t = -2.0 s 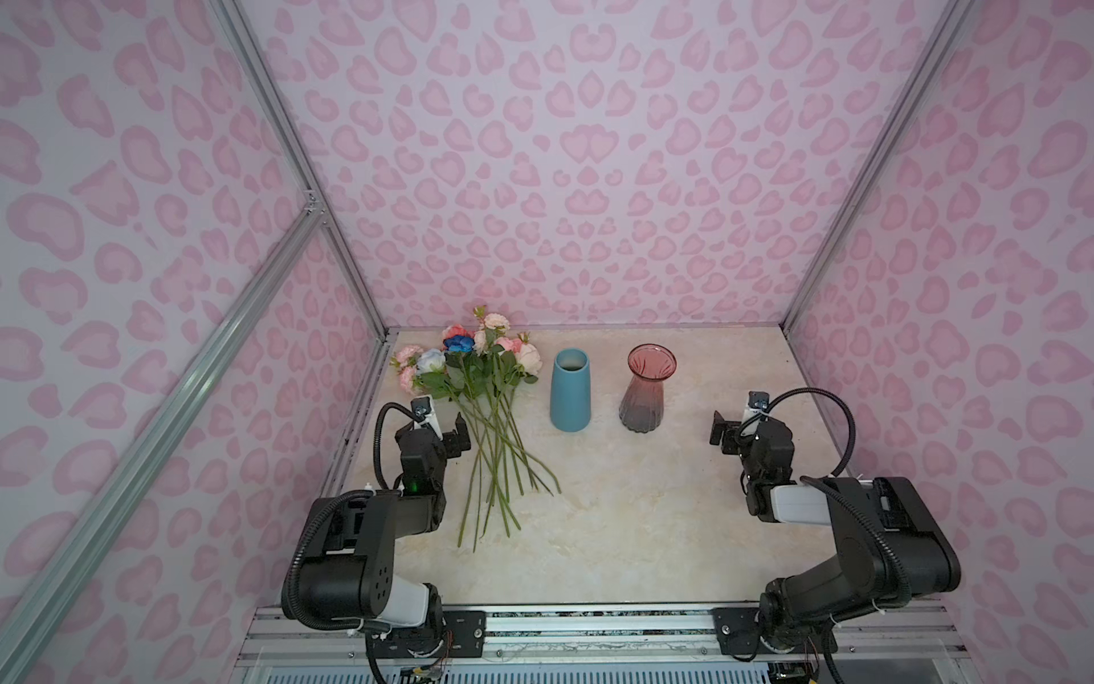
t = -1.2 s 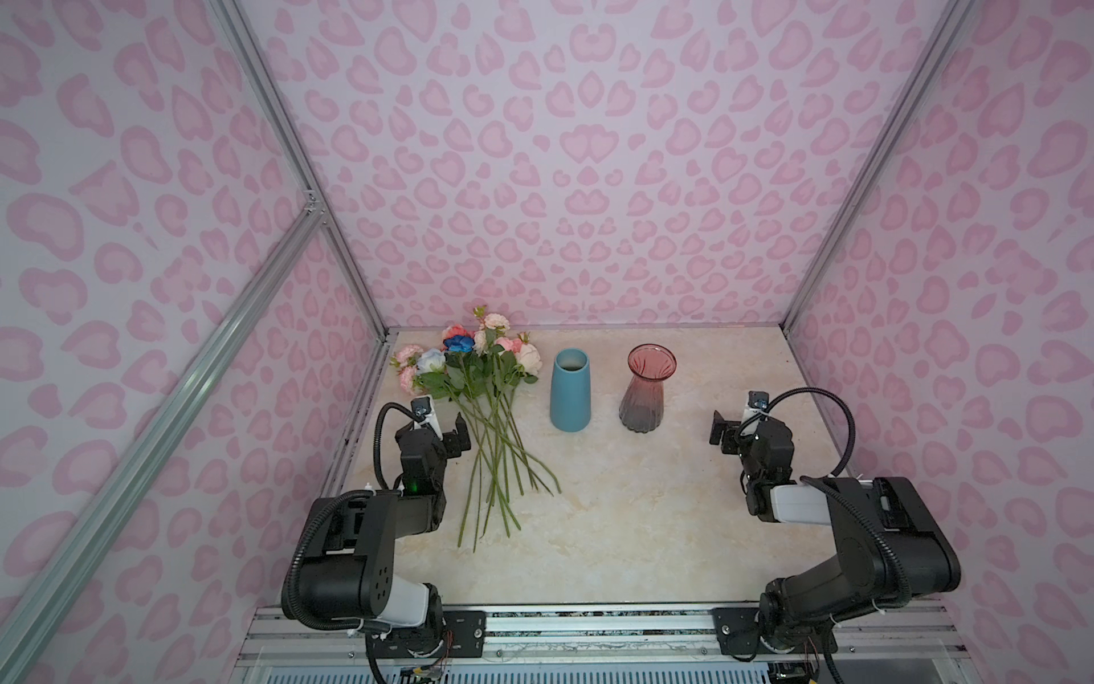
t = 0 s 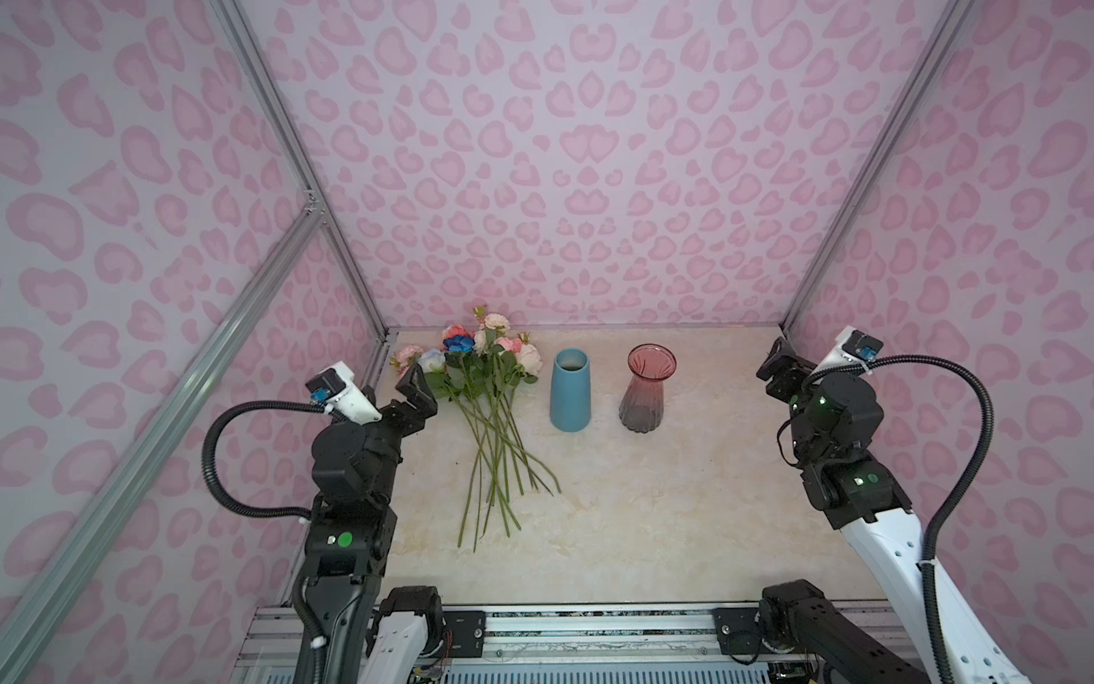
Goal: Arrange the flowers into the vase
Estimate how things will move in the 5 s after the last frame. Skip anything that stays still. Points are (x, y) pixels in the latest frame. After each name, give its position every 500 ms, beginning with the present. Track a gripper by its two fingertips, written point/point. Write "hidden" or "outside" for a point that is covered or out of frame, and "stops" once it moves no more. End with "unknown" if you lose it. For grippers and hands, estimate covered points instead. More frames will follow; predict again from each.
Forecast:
red glass vase: (646, 388) (646, 388) (645, 388) (642, 388) (641, 390) (644, 411) (631, 441) stops
cream rose: (499, 431) (499, 431) (499, 431) (499, 431) (499, 431) (499, 431) (499, 431) (499, 431) (499, 431) (504, 422) (495, 371)
robot's left gripper: (374, 385)/(419, 365) (416, 441)/(446, 421) (435, 449)/(462, 430) (440, 447)/(468, 429) (434, 442)/(464, 425) (445, 443)/(469, 429) (474, 439)/(499, 428) (480, 419)/(495, 417) (488, 415)/(496, 415) (490, 414)/(492, 414) (485, 374)/(487, 374)
robot's right gripper: (776, 339)/(823, 360) (702, 355)/(722, 359) (667, 355)/(686, 358) (658, 363)/(664, 364) (658, 366)/(660, 366) (662, 387)/(664, 387) (648, 422)/(650, 422) (648, 422)/(662, 424) (678, 424)/(693, 425) (681, 425)/(696, 426) (677, 417)/(691, 418)

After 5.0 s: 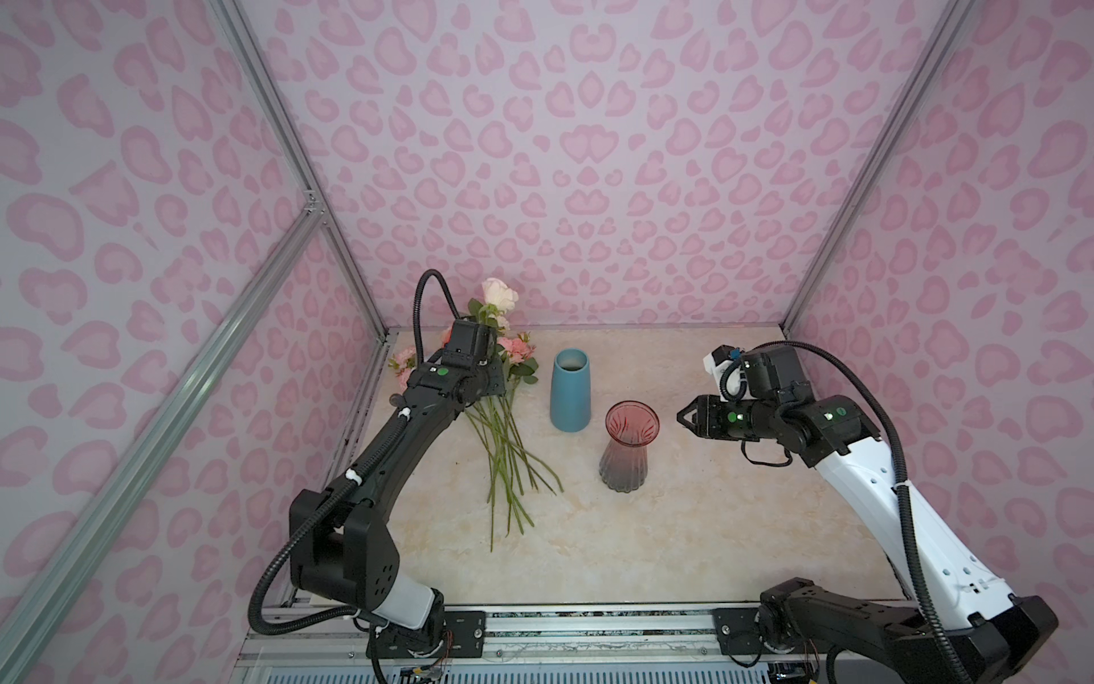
cream rose: (496, 373) (497, 347) (536, 357) (541, 364) (555, 355) (616, 316) (661, 316) (706, 316) (623, 350) (609, 352) (614, 351)
robot's left gripper: (485, 377)/(487, 377) (484, 356)/(486, 356) (538, 375)/(540, 376) (538, 381)/(540, 382) (537, 380)/(542, 382) (463, 410)/(502, 411) (445, 425)/(486, 415) (450, 427)/(491, 415) (457, 429)/(500, 417) (455, 430)/(490, 416) (485, 419)/(503, 412)
robot's right gripper: (677, 417)/(691, 419) (646, 403)/(664, 398) (536, 416)/(548, 405) (536, 415)/(539, 413) (537, 412)/(538, 411) (601, 355)/(602, 355) (692, 312)/(694, 312) (665, 351)/(666, 351) (624, 385)/(635, 384) (647, 383)/(661, 382) (682, 403)/(694, 403)

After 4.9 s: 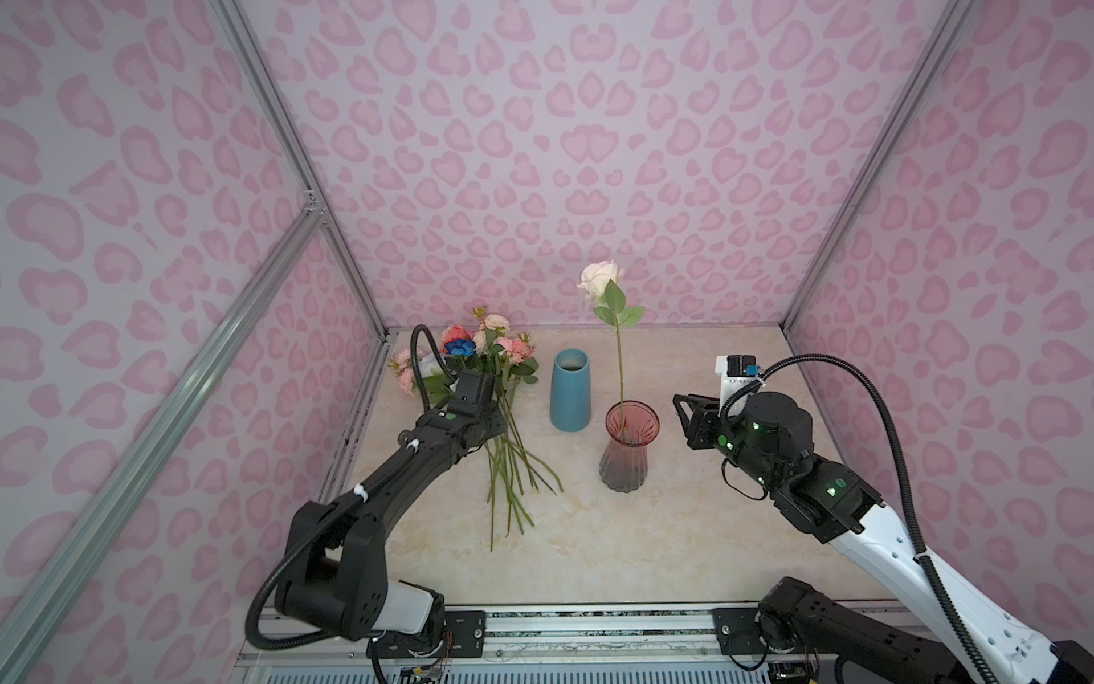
pink rose: (499, 429) (499, 429) (499, 404) (498, 373) (510, 351) (546, 351) (581, 351) (589, 338) (656, 280) (715, 267) (673, 322)
robot's left gripper: (475, 425)/(494, 418) (498, 411)/(510, 408) (502, 410)/(505, 410) (502, 375)/(505, 374) (516, 355)/(518, 355) (565, 363)/(567, 364) (587, 379)/(589, 380) (556, 367)/(587, 385) (448, 395)/(500, 394) (417, 413)/(470, 400) (436, 412)/(486, 401)
robot's right gripper: (674, 397)/(686, 397) (697, 419)/(708, 421) (699, 419)/(710, 422) (699, 418)/(709, 421) (667, 419)/(679, 416) (590, 425)/(603, 414) (566, 421)/(567, 420) (567, 414)/(567, 413) (602, 367)/(603, 367) (669, 327)/(670, 327) (640, 386)/(642, 386)

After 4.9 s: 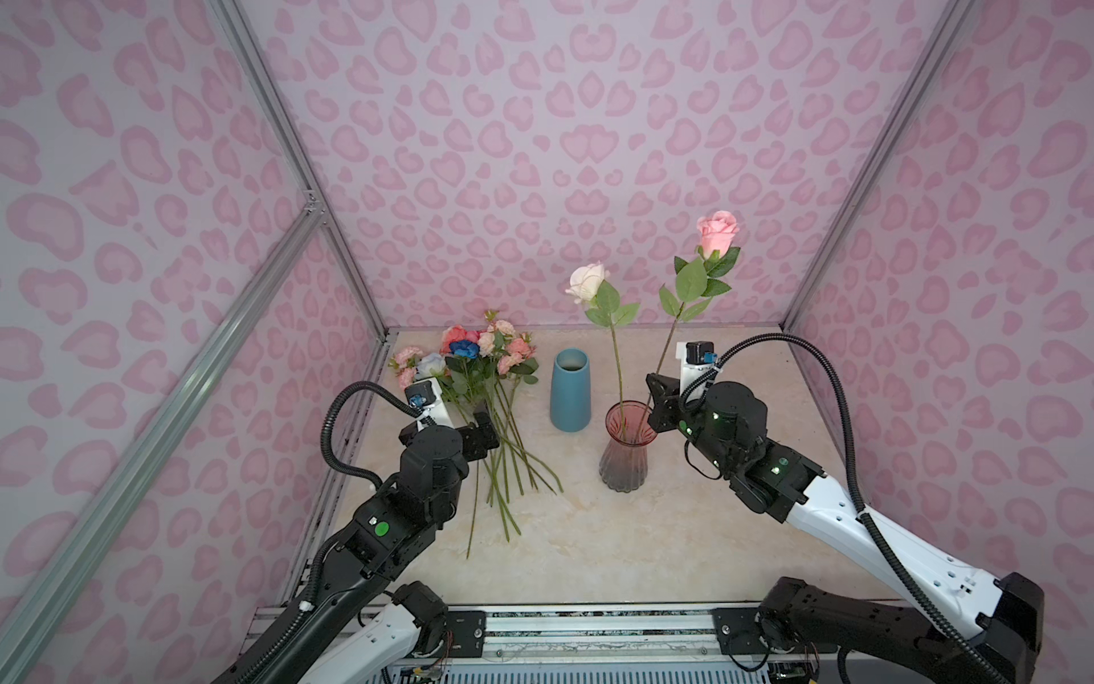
pink rose: (677, 318) (657, 339) (638, 356) stops
robot's left gripper: (433, 412)/(483, 400) (443, 416)/(491, 403) (463, 425)/(507, 411) (455, 427)/(479, 415) (465, 459)/(481, 453) (476, 455)/(479, 454) (484, 449)/(486, 448) (480, 445)/(488, 444) (477, 429)/(487, 427) (475, 418)/(482, 417) (480, 413)/(481, 413)
robot's right gripper: (648, 377)/(649, 376) (641, 406)/(652, 405) (652, 407)/(665, 406) (683, 418)/(690, 417) (680, 427)/(692, 427) stops

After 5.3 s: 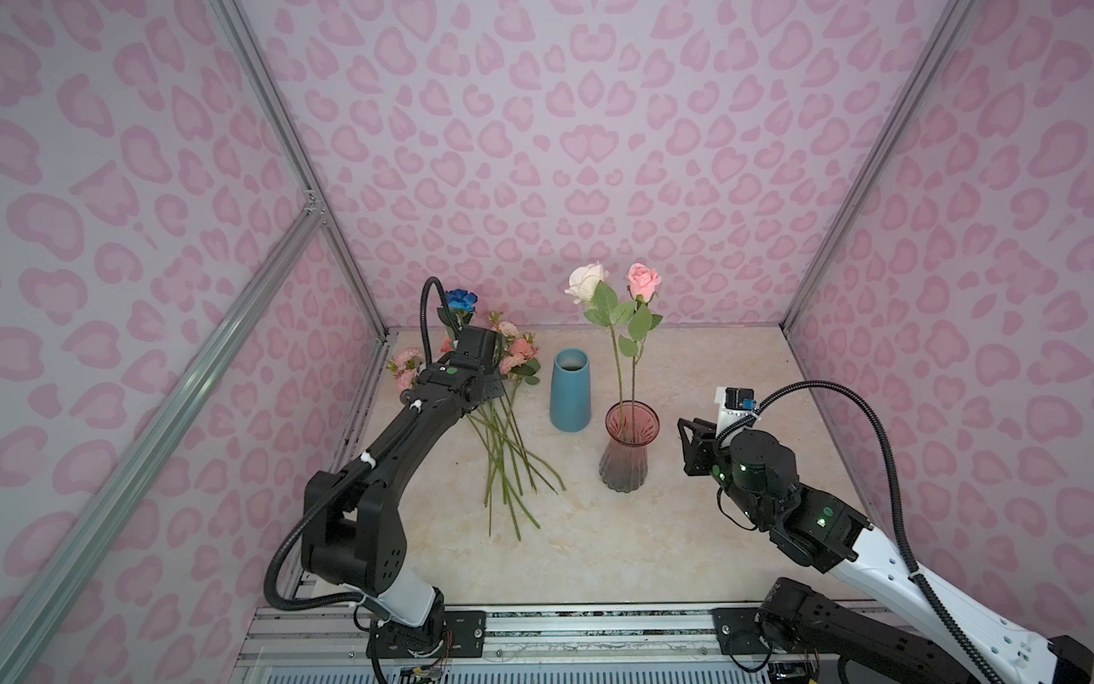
dark blue rose: (475, 390) (506, 347) (562, 336) (564, 336) (572, 336) (585, 334) (606, 337) (628, 341) (650, 345) stops
robot's left gripper: (479, 385)/(480, 385) (522, 365)/(523, 365) (579, 367)/(581, 368) (582, 371)/(584, 372) (581, 370)/(583, 371) (545, 362)/(581, 379) (472, 398)/(513, 405) (458, 414)/(499, 418) (472, 417)/(513, 421) (474, 420)/(511, 415) (465, 440)/(483, 429)
robot's right gripper: (679, 422)/(693, 422) (625, 429)/(642, 419) (572, 425)/(584, 415) (575, 410)/(579, 407) (569, 408)/(574, 405) (576, 405)/(577, 404) (647, 335)/(648, 334) (673, 336)/(674, 336) (646, 384)/(655, 382) (669, 387)/(682, 386) (705, 404)/(721, 405)

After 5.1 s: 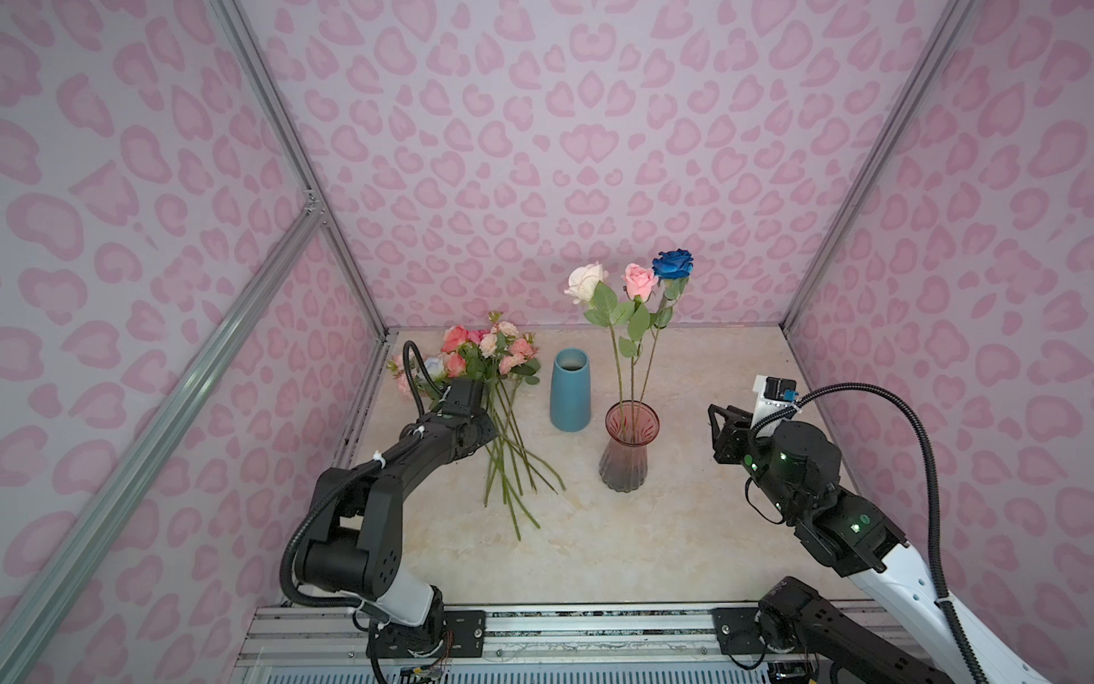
pale blue rose: (473, 433) (473, 433) (495, 373) (516, 313) (566, 314) (570, 315) (573, 306) (648, 289) (684, 303) (670, 341) (667, 357)
robot's left gripper: (469, 440)/(488, 428) (482, 431)/(483, 431) (474, 392)/(476, 391) (527, 351)/(528, 351) (581, 358)/(582, 359) (585, 372)/(587, 374) (538, 366)/(568, 384) (464, 420)/(498, 424) (455, 434)/(488, 429) stops
robot's right gripper: (710, 407)/(726, 408) (731, 418)/(749, 420) (729, 413)/(747, 414) (673, 414)/(690, 407) (599, 416)/(621, 396) (573, 401)/(577, 398) (571, 395)/(572, 394) (648, 334)/(649, 334) (660, 370)/(661, 370) (649, 398)/(653, 397) (657, 404)/(667, 403)

